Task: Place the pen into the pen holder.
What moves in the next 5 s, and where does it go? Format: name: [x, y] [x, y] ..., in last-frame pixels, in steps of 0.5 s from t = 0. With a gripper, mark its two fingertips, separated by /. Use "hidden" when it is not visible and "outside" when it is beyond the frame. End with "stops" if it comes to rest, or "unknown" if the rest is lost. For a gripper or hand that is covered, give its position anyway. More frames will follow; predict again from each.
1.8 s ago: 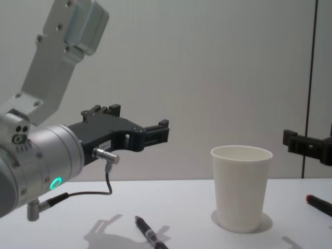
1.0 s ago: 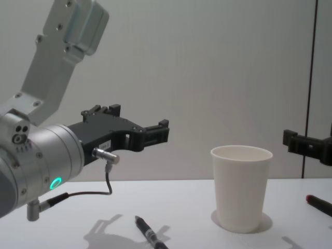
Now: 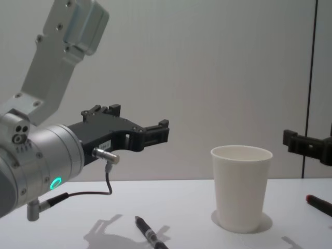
right gripper: [287, 137]/[331, 130] [305, 123]/[331, 118] [323, 124]/[331, 119] [328, 143]/[331, 137] [321, 175]/[331, 166] [312, 192]/[331, 181] [304, 198]/[331, 187] [303, 200]/[331, 189] [308, 199]/[331, 188] [313, 197]/[331, 186] [317, 196]/[331, 185]

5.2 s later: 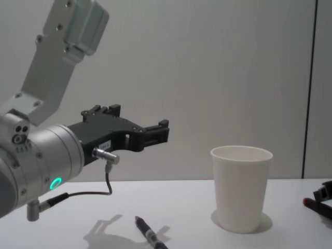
right gripper: [317, 196]/[331, 185] [313, 198]/[331, 187] [306, 201]/[331, 191] [305, 204]/[331, 193] [303, 207]/[331, 196] [304, 209]/[331, 199] [307, 210]/[331, 200] [310, 210]/[329, 202] [312, 211]/[326, 204] [313, 211]/[324, 205] [315, 211]/[323, 206]

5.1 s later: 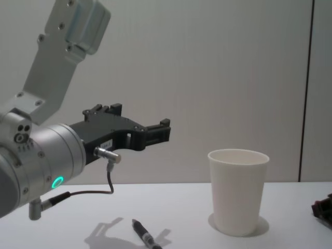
black marker with red ends: [325, 214] [324, 213] [323, 211] [322, 209] [319, 200] [312, 158] [309, 102] [296, 59] [266, 74] [249, 91] [236, 107]
right gripper: [315, 211]/[323, 206] [317, 211]/[324, 206] [316, 209]/[322, 204] [312, 206]/[319, 201] [306, 194]/[313, 190] [290, 147]/[298, 144] [284, 86]/[292, 84] [268, 35]/[276, 33] [239, 49]/[248, 45] [222, 66]/[232, 62] [210, 84]/[219, 79]

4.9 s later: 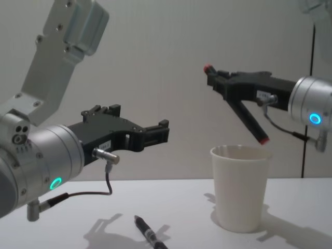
black marker with red ends: [237, 104] [234, 119] [233, 127] [232, 140] [230, 172] stops
right gripper: [211, 80]/[220, 76] [208, 96]/[217, 92] [208, 104]/[217, 99] [206, 106]/[220, 101] [201, 106]/[226, 99] [206, 103]/[236, 96] [214, 104]/[248, 96] [237, 118]/[272, 109] [246, 127]/[280, 118] [252, 123]/[288, 114] outside

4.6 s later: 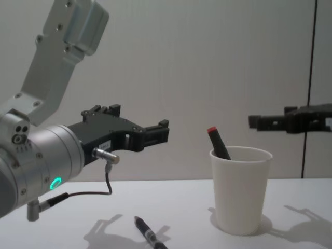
left gripper: [116, 109]/[164, 125] [116, 109]/[164, 125] [116, 109]/[164, 125] [116, 110]/[165, 126] [117, 120]/[166, 137] [114, 144]/[165, 159] [110, 162]/[163, 174] [121, 180]/[173, 194] [126, 199]/[177, 214] [125, 210]/[176, 226] [126, 216]/[176, 233]

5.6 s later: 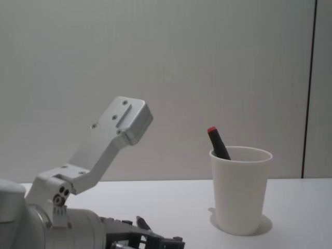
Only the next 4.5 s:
black ballpoint pen: [151, 236] [151, 236] [151, 236] [149, 237] [149, 237] [149, 237] [151, 237] [155, 237] [158, 237] [159, 237]
left gripper: [128, 226]/[178, 243] [129, 229]/[178, 245] [133, 232]/[177, 246] [137, 234]/[174, 246] [139, 235]/[172, 245] [142, 236]/[169, 244] [143, 236]/[166, 244] [145, 237]/[163, 243] [146, 238]/[160, 242] [147, 238]/[159, 242]

